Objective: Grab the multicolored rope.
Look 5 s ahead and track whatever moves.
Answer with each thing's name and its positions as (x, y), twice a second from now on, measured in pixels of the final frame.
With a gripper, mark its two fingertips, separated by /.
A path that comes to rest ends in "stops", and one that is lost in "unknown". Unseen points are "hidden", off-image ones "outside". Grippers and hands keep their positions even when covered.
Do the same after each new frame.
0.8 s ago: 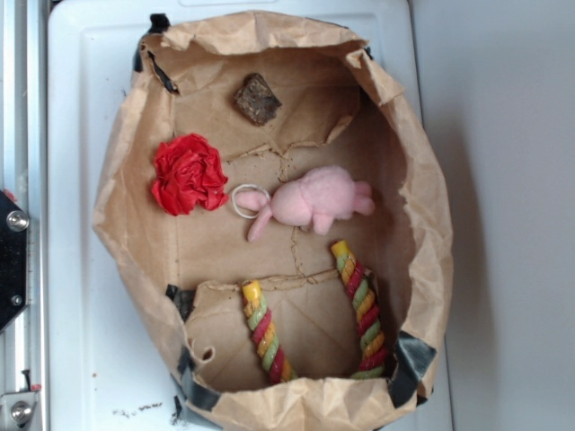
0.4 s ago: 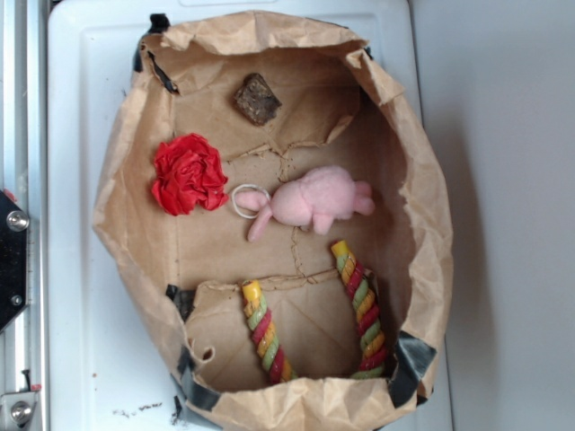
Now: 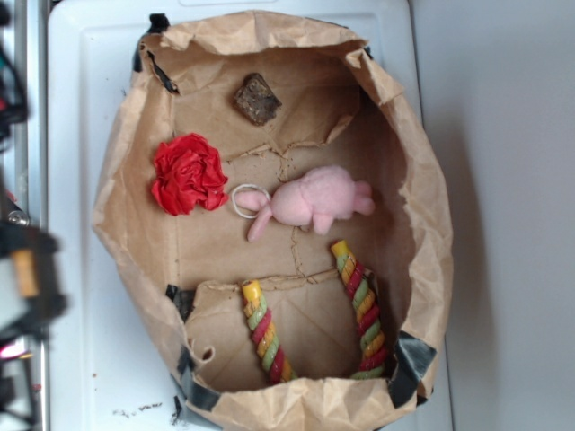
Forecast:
black robot gripper: outside outside outside (304, 211)/(274, 328) (326, 229)/(274, 334) (338, 240)/(274, 337) (316, 242)/(249, 338) (276, 242)/(209, 338) (256, 244)/(189, 337) (279, 258)/(211, 348) (283, 262)/(216, 353)

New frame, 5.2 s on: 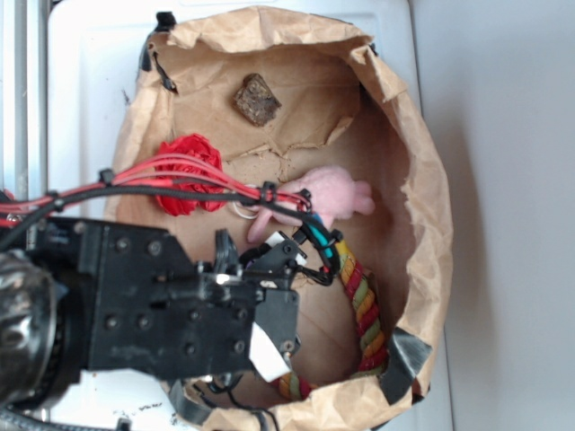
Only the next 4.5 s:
multicolored twisted rope: (320, 334) (320, 334) (320, 334) (321, 334) (322, 334) (320, 334) (320, 332) (321, 311) (318, 284) (318, 251)
black robot gripper: (283, 262)/(216, 355) (287, 267)/(221, 358) (304, 287)/(244, 367) (300, 304)/(254, 361) (287, 323)/(262, 348) (280, 326)/(255, 347) (279, 321)/(253, 341) (279, 278)/(254, 298) (274, 238)/(247, 262) (283, 220)/(252, 250)

